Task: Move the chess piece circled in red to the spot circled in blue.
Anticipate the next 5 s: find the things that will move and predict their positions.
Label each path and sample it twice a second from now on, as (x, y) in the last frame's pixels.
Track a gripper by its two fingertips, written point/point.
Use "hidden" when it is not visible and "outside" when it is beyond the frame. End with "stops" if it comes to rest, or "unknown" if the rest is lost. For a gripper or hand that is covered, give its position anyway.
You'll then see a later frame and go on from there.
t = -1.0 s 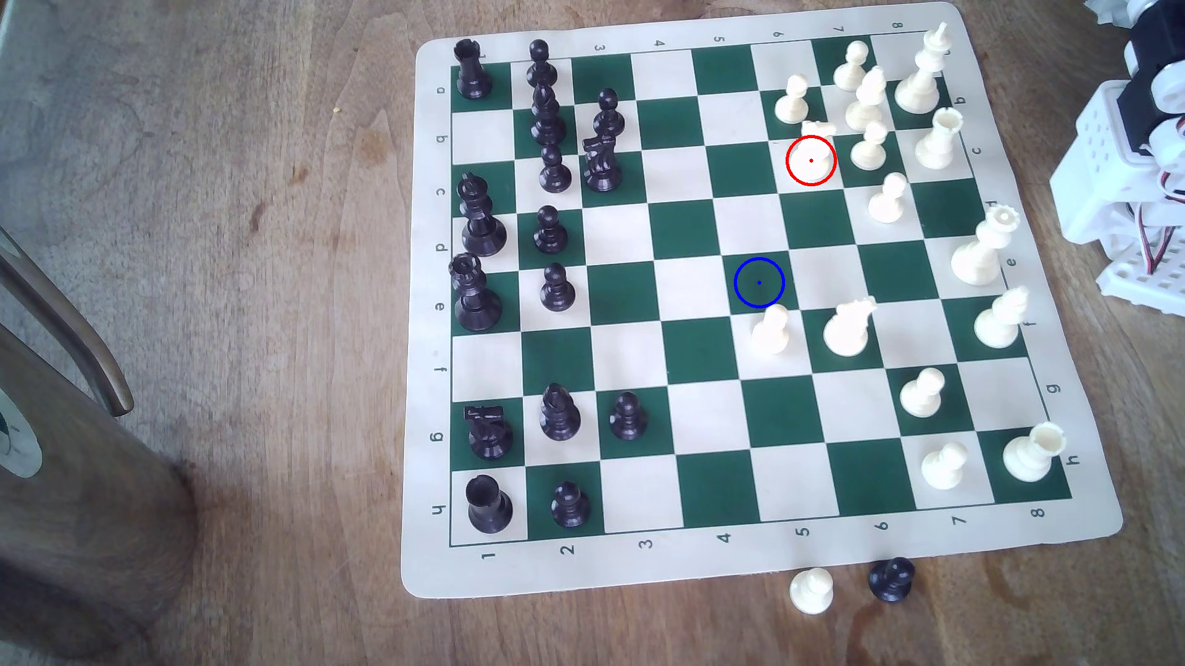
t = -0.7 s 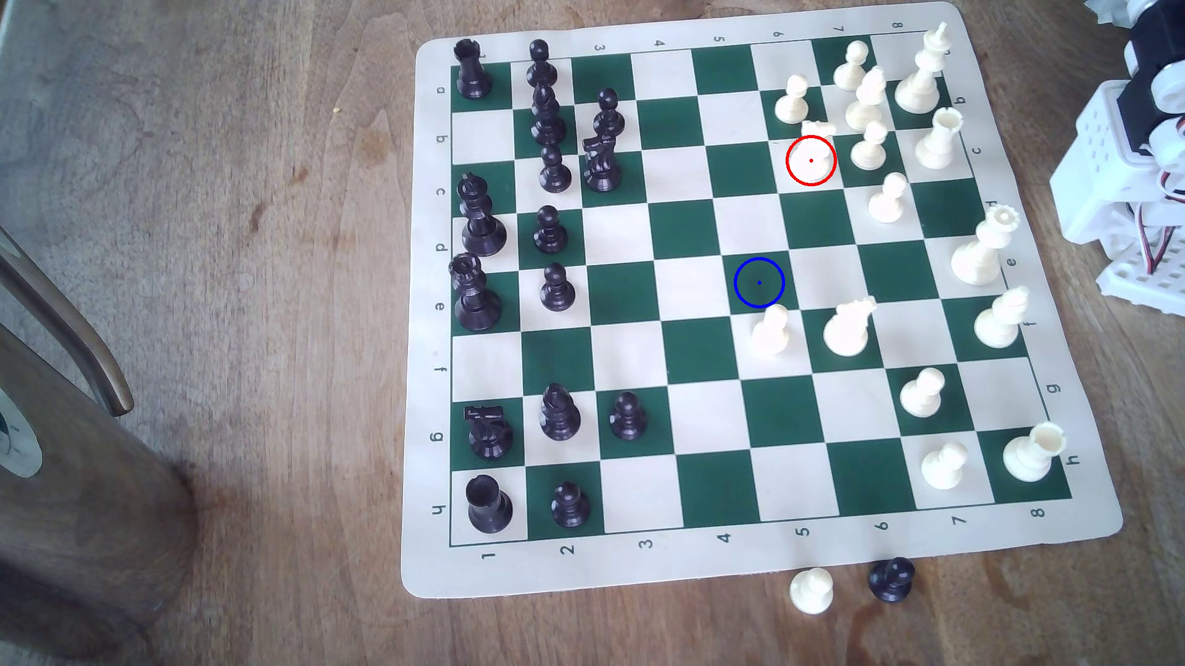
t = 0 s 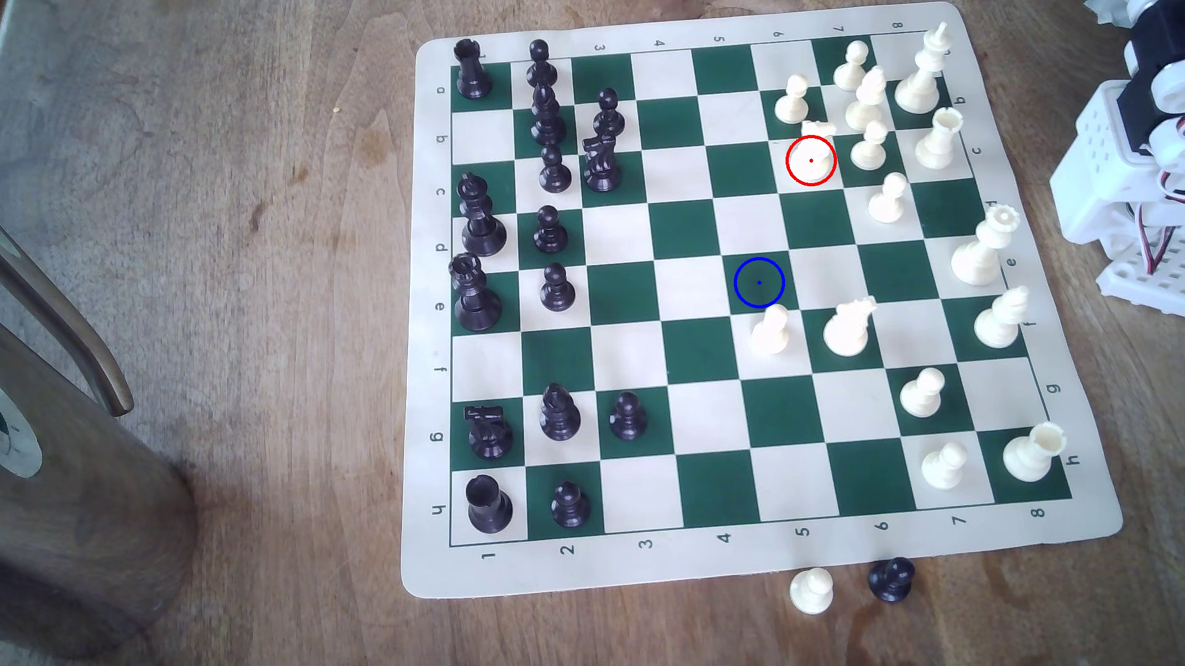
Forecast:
white chess knight: (811, 154) (811, 154) (811, 154) (811, 154) (811, 154) (811, 154) (811, 154) (812, 154) (815, 154) (807, 121) (780, 140)
gripper: outside outside outside (826, 71)/(831, 50) (835, 116)/(841, 91) (814, 153)/(820, 128) (800, 149)/(804, 132) (794, 149)/(797, 139) (793, 157)/(794, 153) (806, 117)/(807, 113) (758, 119)/(759, 114)

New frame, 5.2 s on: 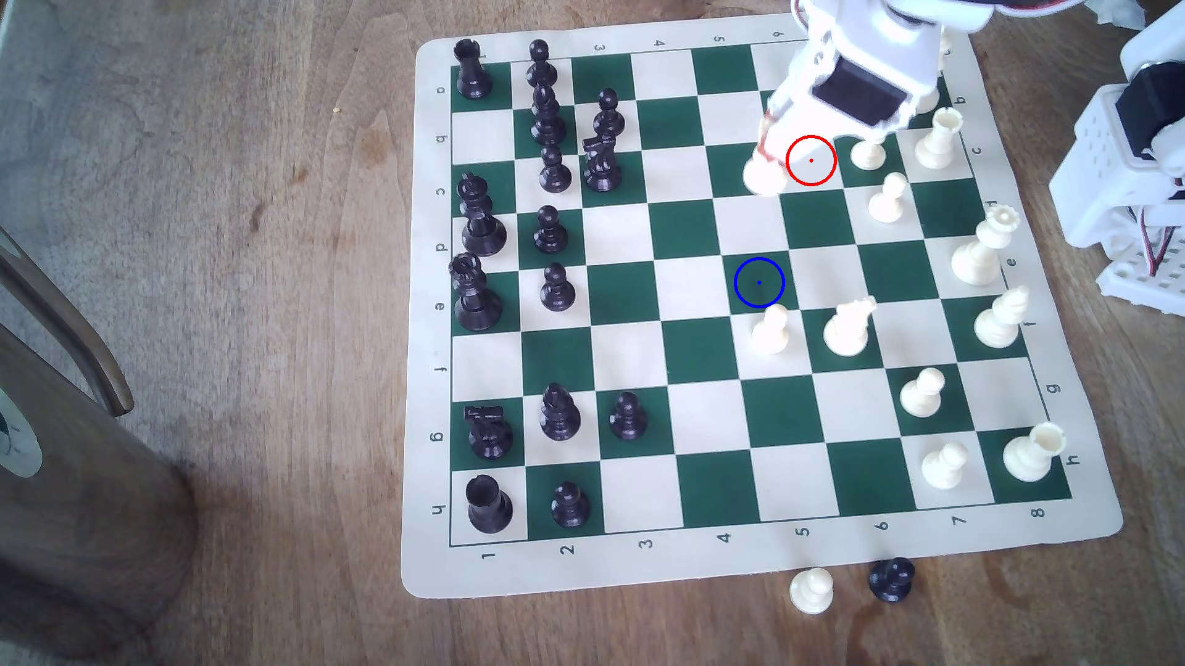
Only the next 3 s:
white chess knight: (767, 166) (791, 250) (779, 283) (763, 278) stops
gripper: (760, 170)/(760, 165) (780, 258)/(780, 253) (766, 294)/(765, 289) (755, 287)/(755, 283) (755, 287)/(754, 283) (762, 287)/(758, 259) (746, 261)/(744, 227)

